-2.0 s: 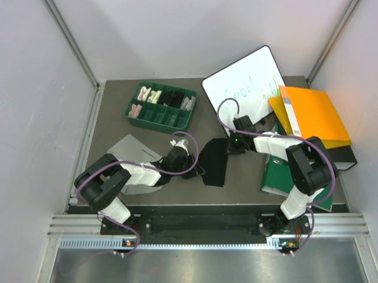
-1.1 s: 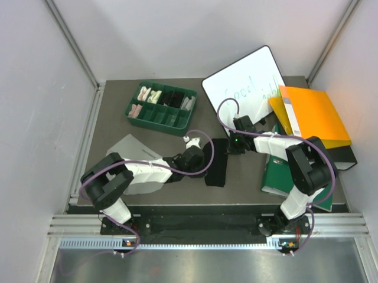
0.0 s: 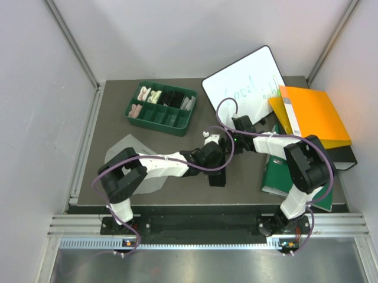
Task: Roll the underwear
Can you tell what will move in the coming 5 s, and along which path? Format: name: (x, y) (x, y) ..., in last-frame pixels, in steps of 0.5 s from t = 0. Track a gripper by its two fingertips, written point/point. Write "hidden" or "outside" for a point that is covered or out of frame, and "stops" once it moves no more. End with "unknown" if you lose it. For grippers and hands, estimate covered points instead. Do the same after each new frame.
black underwear: (218, 163) (219, 163) (218, 163) (217, 163) (217, 163) (217, 164) (216, 164) (217, 165) (216, 166) (206, 176) (207, 175)
left gripper: (220, 173)/(219, 171) (225, 173)/(223, 171) (226, 169)/(223, 167) (203, 151)/(200, 149) (200, 170)/(196, 166) (209, 181)/(205, 178) (212, 181)/(209, 179) (213, 180)/(211, 178) (210, 180)/(209, 178) (195, 188)/(194, 185) (189, 190)/(190, 187)
right gripper: (224, 153)/(226, 150) (225, 154)/(226, 151) (228, 157)/(229, 153) (222, 162)/(225, 157) (220, 173)/(223, 169) (221, 177)/(223, 173) (221, 177)/(223, 173) (220, 177)/(222, 174) (216, 177)/(218, 174) (202, 192)/(204, 188) (195, 206)/(192, 201)

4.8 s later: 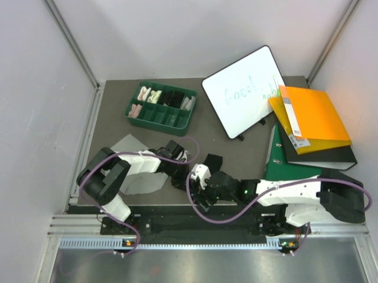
left gripper: (190, 190)/(191, 187) (186, 189)/(188, 187) (186, 189)/(188, 187) (184, 188)/(187, 186) (182, 187)/(184, 185) (181, 182)/(180, 178) (190, 180)/(186, 176) (194, 186)/(192, 181) (195, 187)/(194, 183) (195, 183)/(194, 181) (196, 182)/(194, 180)
right gripper: (197, 206)/(194, 201) (190, 206)/(187, 200) (189, 203)/(187, 197) (188, 199)/(186, 195) (190, 198)/(189, 194) (194, 198)/(193, 194) (196, 193)/(196, 189) (197, 191)/(197, 188) (197, 191)/(197, 188) (196, 191)/(195, 187) (203, 189)/(205, 185)

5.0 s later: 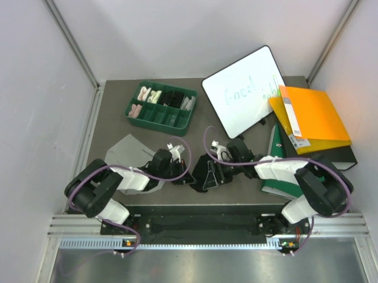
left gripper: (196, 182)/(194, 180) (196, 182)/(194, 180) (197, 182)/(195, 180) (196, 181)/(194, 178) (195, 181)/(192, 177) (197, 180)/(194, 176) (195, 179)/(193, 177) (193, 179)/(193, 176) (190, 182)/(190, 180) (187, 184)/(189, 182) (187, 185)/(189, 182)
right gripper: (203, 189)/(206, 185) (199, 191)/(202, 187) (199, 186)/(200, 183) (201, 184)/(203, 181) (204, 181)/(205, 179) (204, 181)/(206, 179) (207, 182)/(206, 178) (200, 187)/(198, 182) (196, 195)/(193, 191) (195, 202)/(192, 198) (193, 201)/(192, 197)

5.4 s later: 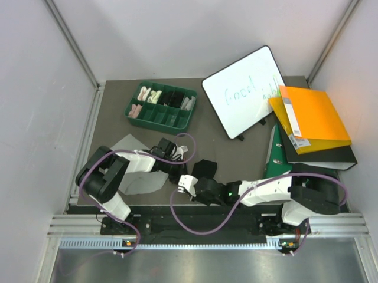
black underwear: (203, 175) (201, 180) (199, 182) (199, 181) (201, 180) (201, 179) stops
left gripper: (187, 185)/(189, 182) (185, 182)/(185, 179) (193, 179)/(189, 174) (201, 187)/(197, 181) (202, 191)/(199, 186) (200, 192)/(198, 189) (200, 191)/(199, 189) (200, 191)/(199, 189) (199, 191)/(198, 188) (198, 184)/(196, 181) (197, 178)/(193, 174)
right gripper: (192, 200)/(191, 196) (195, 200)/(194, 196) (198, 199)/(198, 195) (199, 196)/(200, 193) (201, 192)/(202, 189) (201, 190)/(201, 187) (201, 188)/(202, 185) (202, 189)/(203, 186) (203, 190)/(204, 187) (204, 187)/(205, 185) (204, 185)/(205, 183)

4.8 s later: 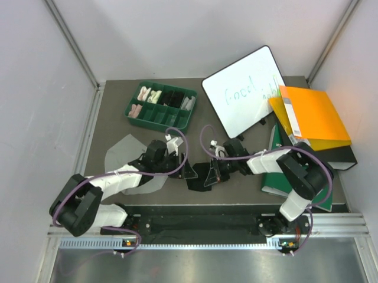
left gripper: (197, 177)/(194, 173) (196, 179)/(193, 175) (196, 181)/(193, 177) (196, 182)/(194, 179) (196, 182)/(195, 179) (197, 180)/(196, 178) (192, 181)/(193, 179) (189, 182)/(191, 180) (187, 182)/(189, 180) (185, 181)/(186, 178) (188, 178)/(186, 174)
right gripper: (204, 186)/(206, 183) (204, 185)/(205, 182) (204, 184)/(205, 181) (204, 183)/(205, 181) (203, 183)/(204, 180) (202, 184)/(203, 179) (199, 196)/(196, 190) (197, 200)/(194, 195) (195, 195)/(193, 192) (194, 194)/(193, 190) (199, 190)/(199, 187)

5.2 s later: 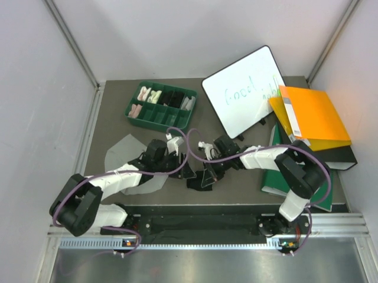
left gripper: (196, 176)/(193, 173) (198, 180)/(196, 176) (198, 179)/(196, 176) (198, 178)/(197, 175) (193, 176)/(194, 174) (192, 176)/(193, 174) (187, 176)/(189, 174) (189, 176)/(187, 173) (190, 177)/(188, 174) (192, 177)/(191, 174) (195, 176)/(194, 174)
right gripper: (201, 187)/(202, 184) (202, 185)/(203, 182) (203, 183)/(205, 179) (205, 180)/(204, 176) (200, 189)/(197, 183) (196, 191)/(194, 186) (193, 187)/(192, 183) (196, 186)/(195, 183) (197, 186)/(197, 182) stops

